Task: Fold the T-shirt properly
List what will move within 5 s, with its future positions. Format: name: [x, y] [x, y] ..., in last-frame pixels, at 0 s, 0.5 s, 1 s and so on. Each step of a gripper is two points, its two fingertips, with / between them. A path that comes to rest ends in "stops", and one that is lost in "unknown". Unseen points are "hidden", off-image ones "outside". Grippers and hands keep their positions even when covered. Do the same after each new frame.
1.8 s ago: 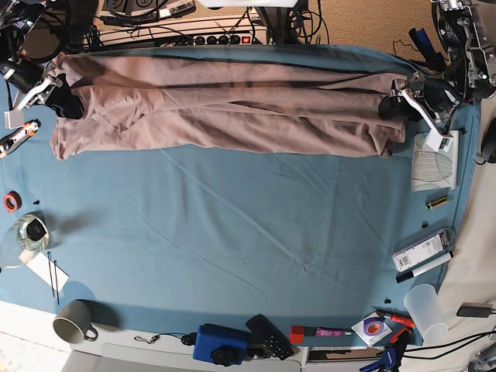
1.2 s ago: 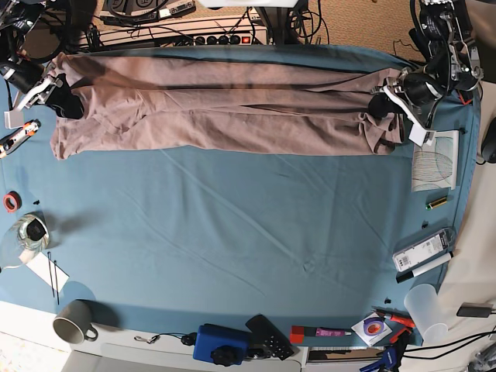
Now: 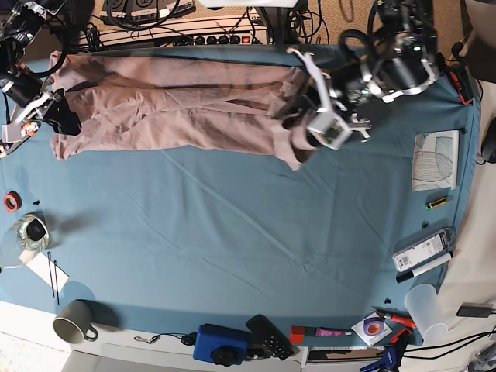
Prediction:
dusty pink T-shirt: [181, 105] [172, 105] [166, 105] [165, 105] [164, 105] [164, 105] [164, 105] [164, 105] [165, 105] [166, 105] [158, 107]
robot's left gripper: [278, 124]/[276, 121] [219, 115]/[218, 112] [192, 116]/[191, 113] [196, 133]/[180, 101] [227, 145]/[223, 141] [257, 120]/[256, 119] [251, 97]/[250, 96] stops
robot's right gripper: [83, 125]/[77, 125] [83, 124]/[77, 124] [83, 124]/[77, 124] [83, 124]/[77, 124] [83, 124]/[77, 124] [58, 133]/[50, 132] [54, 115]/[42, 113] [63, 117]/[58, 111] [98, 117]/[92, 113] [93, 111]/[92, 111] [70, 116]/[69, 116]

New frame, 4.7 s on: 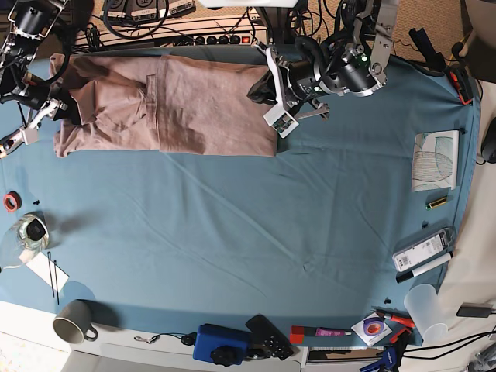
dusty pink T-shirt: [166, 105] [153, 108] [147, 109] [147, 109] [152, 109] [149, 110] [142, 112] stops
robot's left gripper: [250, 99]/[249, 99] [249, 99]/[249, 99] [249, 100]/[249, 99] [249, 100]/[249, 99] [249, 100]/[249, 99] [252, 98]/[251, 97] [263, 85]/[262, 84] stops
robot's right gripper: [91, 110]/[90, 109] [73, 122]/[68, 119] [39, 133]/[34, 130] [58, 112]/[54, 108] [85, 118]/[84, 117] [61, 122]/[60, 122] [49, 130]/[48, 129] [53, 135]/[45, 131] [48, 134]/[40, 131] [67, 117]/[57, 115] [60, 113]/[50, 111]

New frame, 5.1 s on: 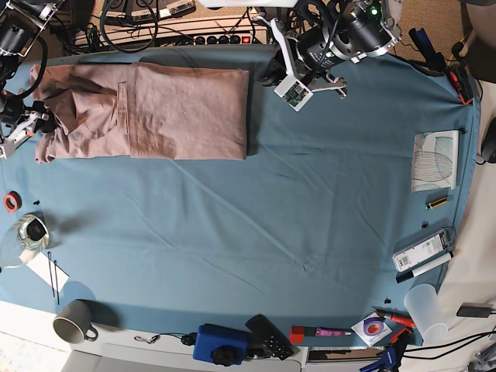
dusty pink T-shirt: [142, 112] [153, 112] [152, 112] [133, 115] [143, 124] [171, 115] [173, 117] [170, 115] [170, 115] [171, 111] [171, 110]
robot's left gripper: [260, 83]/[259, 82] [259, 86]/[258, 85] [259, 86]/[258, 85] [277, 94]/[276, 93] [321, 107]/[320, 107] [335, 108]/[333, 108] [334, 110]/[333, 110] [334, 104]/[333, 104] [334, 104]/[332, 104] [334, 105]/[332, 105] [333, 113]/[332, 113]
robot's right gripper: [66, 112]/[56, 110] [91, 120]/[88, 118] [85, 118]/[83, 117] [49, 133]/[47, 132] [73, 147]/[70, 148] [153, 121]/[150, 124] [180, 121]/[172, 128] [160, 162]/[153, 167] [112, 130]/[112, 130] [217, 97]/[217, 97] [165, 135]/[165, 135]

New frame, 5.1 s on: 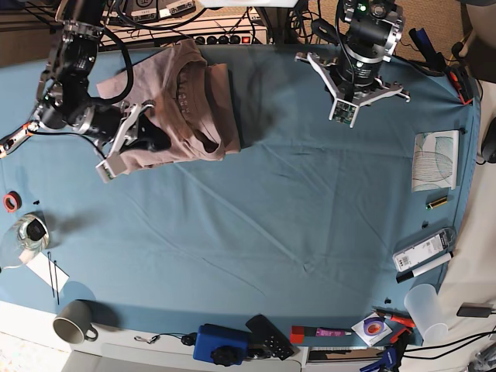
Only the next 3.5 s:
robot's left gripper: [337, 116]/[336, 116] [350, 115]/[348, 115] [382, 118]/[381, 118] [404, 69]/[403, 69] [393, 17]/[392, 17] outside outside [361, 12]/[360, 12]
robot's right gripper: [169, 137]/[169, 137] [193, 121]/[193, 121] [150, 135]/[149, 135] [146, 62]/[146, 62] outside/[140, 0] outside outside [158, 21]/[158, 21]

